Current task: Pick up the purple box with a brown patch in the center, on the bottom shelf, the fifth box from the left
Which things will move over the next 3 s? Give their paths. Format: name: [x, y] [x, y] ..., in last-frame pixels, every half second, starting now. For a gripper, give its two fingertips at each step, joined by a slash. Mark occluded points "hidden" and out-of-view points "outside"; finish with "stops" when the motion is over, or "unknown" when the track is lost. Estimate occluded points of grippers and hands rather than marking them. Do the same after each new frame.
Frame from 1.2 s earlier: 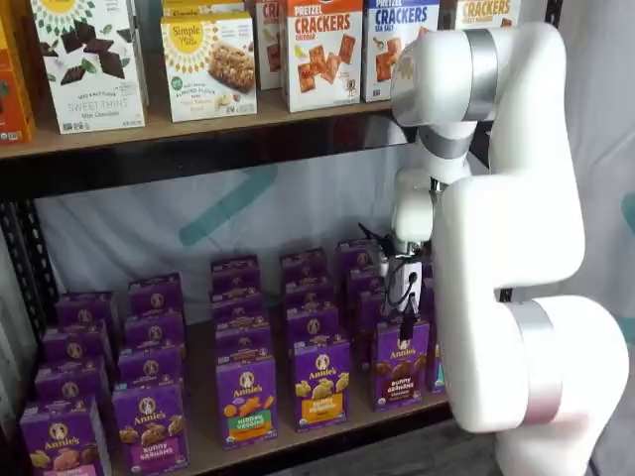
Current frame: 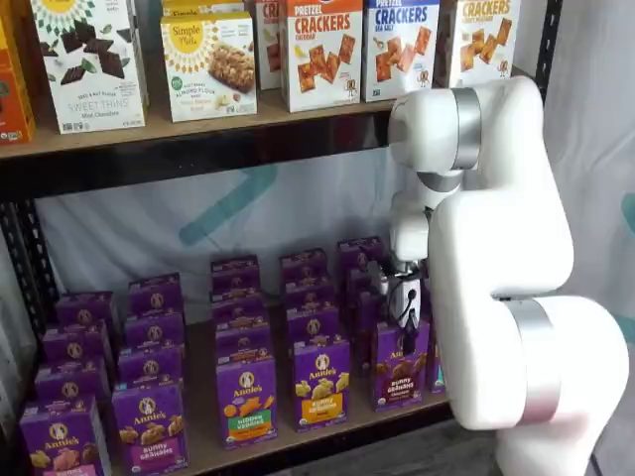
purple Annie's chocolate Bunny Grahams box: [400, 365] [400, 365] [400, 365] [400, 365] [401, 368] [402, 375] [404, 380]
robot gripper: [409, 353]/[395, 335] [406, 356]/[395, 340] [404, 358]/[396, 345] [401, 357]/[397, 347] [401, 359]/[397, 350] [402, 363]/[398, 354] [403, 367]/[399, 357]

